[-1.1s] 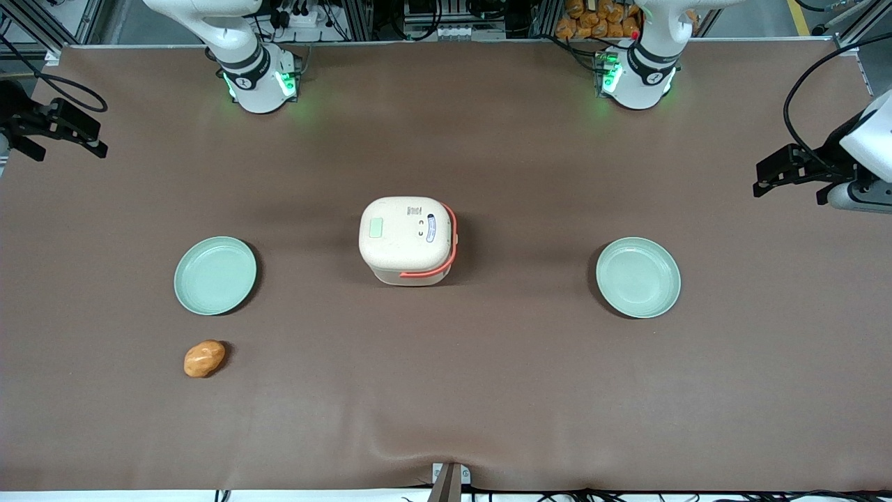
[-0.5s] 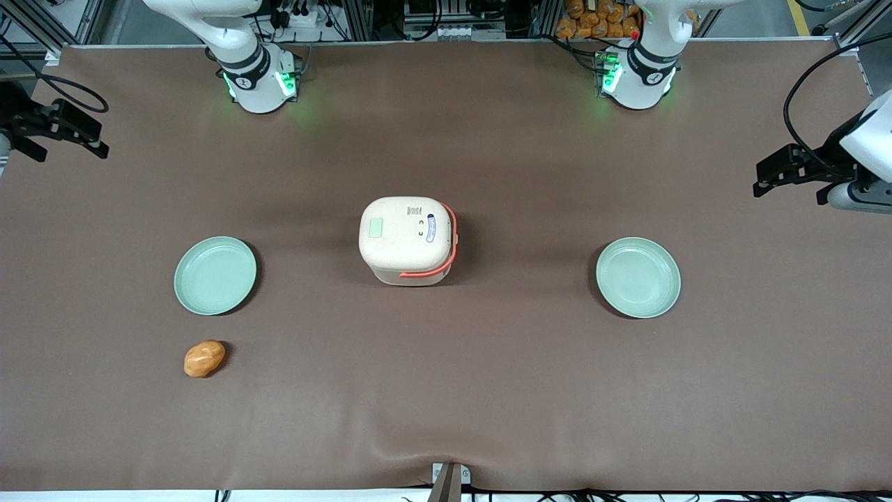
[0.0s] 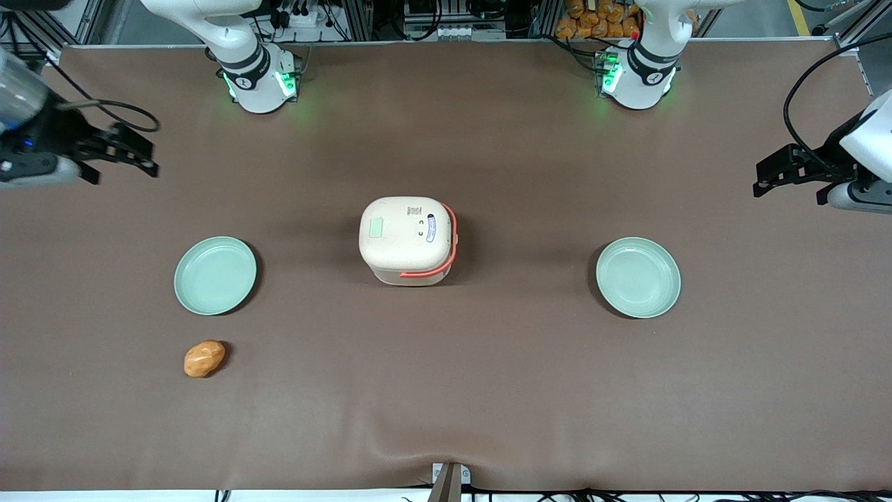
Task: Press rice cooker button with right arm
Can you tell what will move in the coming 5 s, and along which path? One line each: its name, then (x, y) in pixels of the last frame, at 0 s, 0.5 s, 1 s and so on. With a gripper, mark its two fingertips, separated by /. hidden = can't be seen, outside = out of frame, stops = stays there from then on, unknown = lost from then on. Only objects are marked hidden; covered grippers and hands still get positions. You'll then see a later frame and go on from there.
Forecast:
white rice cooker lid: (406, 231) (406, 231) (406, 231) (406, 231) (406, 231) (406, 231) (420, 224) (439, 213) stops
gripper: (106, 181)/(159, 175) (255, 217)/(276, 215) (343, 232)/(344, 232) (369, 230)/(370, 230) (374, 231)/(374, 231) (375, 233)/(376, 233) (362, 229)/(364, 229) (213, 205)/(256, 212) (42, 176)/(97, 182) (55, 165)/(108, 168) (56, 159)/(111, 155)

